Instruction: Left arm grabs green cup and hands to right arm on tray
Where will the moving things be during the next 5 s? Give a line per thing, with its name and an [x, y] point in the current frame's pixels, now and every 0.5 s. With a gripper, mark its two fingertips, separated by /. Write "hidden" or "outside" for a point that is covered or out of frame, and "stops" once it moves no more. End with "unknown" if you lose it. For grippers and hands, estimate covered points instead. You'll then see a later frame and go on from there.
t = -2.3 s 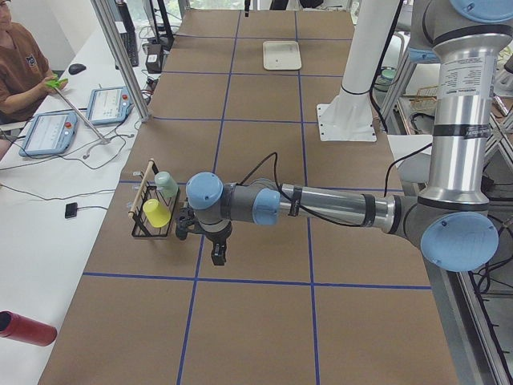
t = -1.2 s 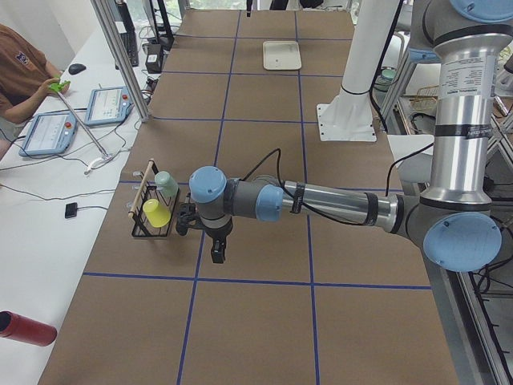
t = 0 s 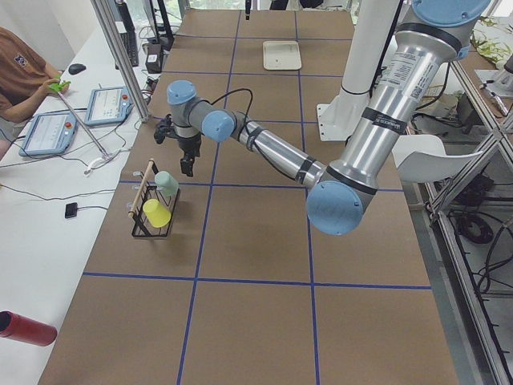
pale green cup: [166, 184] [166, 184] [166, 184] [166, 184] [166, 184] [166, 183] [166, 183] [166, 181] [165, 175] [164, 170] [184, 147]
robot's left gripper: [191, 176]/[198, 158] [173, 179]/[180, 162] [170, 183]/[177, 167] [169, 185]/[175, 169] [167, 186]/[173, 170] [165, 188]/[171, 172] [162, 187]/[168, 173] [158, 187]/[165, 172] [157, 184]/[163, 173] [156, 172]/[162, 160] [167, 159]/[172, 148]

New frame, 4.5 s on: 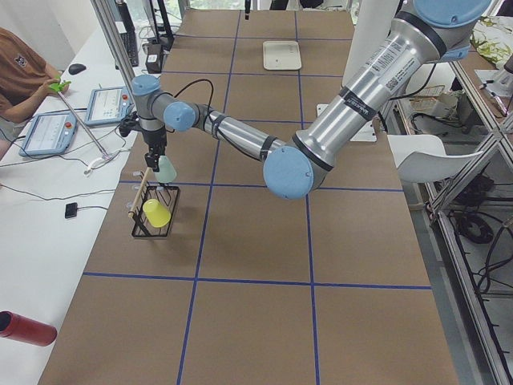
pale green cup: [164, 169] [185, 145] [206, 120] [227, 96] hidden hidden [251, 42] [253, 40] [255, 36] [257, 33] [260, 32]
robot's left gripper: [157, 171]/[163, 160] [168, 157]/[173, 146] [195, 129]/[196, 116] [223, 99]/[220, 86] [238, 77]/[232, 64] [246, 60]/[239, 45] [251, 56]/[242, 42] [256, 52]/[246, 39] [261, 48]/[251, 36] stops
robot's right gripper: [248, 20]/[248, 14] [245, 19]/[245, 13] [238, 22]/[237, 17] [235, 34]/[234, 31] [234, 44]/[236, 46] [242, 43]/[244, 52] [251, 39]/[255, 53] [254, 36]/[259, 53] [258, 34]/[263, 52] [262, 33]/[266, 51] [266, 36]/[269, 48]

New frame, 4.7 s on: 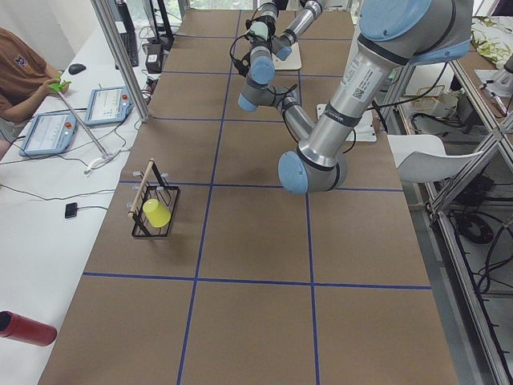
pale green cup: [258, 32] [261, 32] [265, 31] [267, 31] [268, 34] [269, 38] [270, 47] [265, 43] [265, 41] [269, 42] [274, 46]
robot's left gripper: [262, 45]/[252, 33] [263, 46]/[253, 34] [266, 47]/[257, 35] [267, 47]/[258, 34] [269, 49]/[256, 32] [261, 55]/[249, 37] [254, 64]/[242, 46] [251, 69]/[240, 51] stops
robot's right gripper: [264, 34]/[268, 50] [267, 37]/[269, 46] [267, 37]/[269, 45] [268, 39]/[269, 40] [269, 40]/[269, 41] [271, 44]/[271, 45] [273, 54]/[274, 54] [264, 46]/[265, 46] [266, 40]/[266, 40] [273, 38]/[273, 38] [281, 42]/[281, 42]

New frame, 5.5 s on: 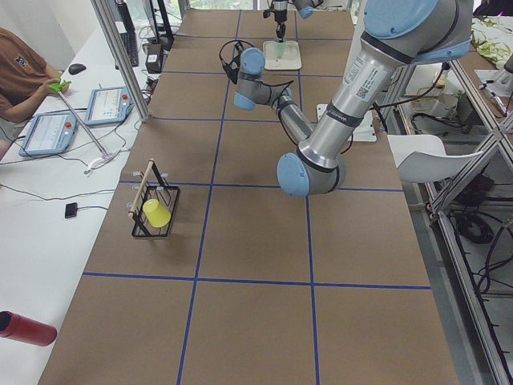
robot's left gripper: [251, 68]/[240, 49] [251, 67]/[240, 49] [250, 66]/[238, 48] [232, 86]/[221, 66] [207, 148]/[201, 124] [182, 199]/[184, 173] [188, 250]/[199, 224] [221, 259]/[230, 233] [234, 252]/[241, 226] [236, 254]/[243, 227] [243, 254]/[249, 227]
robot's right gripper: [282, 45]/[282, 44] [282, 45]/[283, 44] [280, 37]/[284, 34] [269, 24]/[273, 22] [256, 14]/[258, 10] [248, 8]/[248, 2] [246, 9]/[246, 2] [248, 10]/[248, 3] [252, 8]/[252, 1] [255, 5]/outside [258, 5]/outside

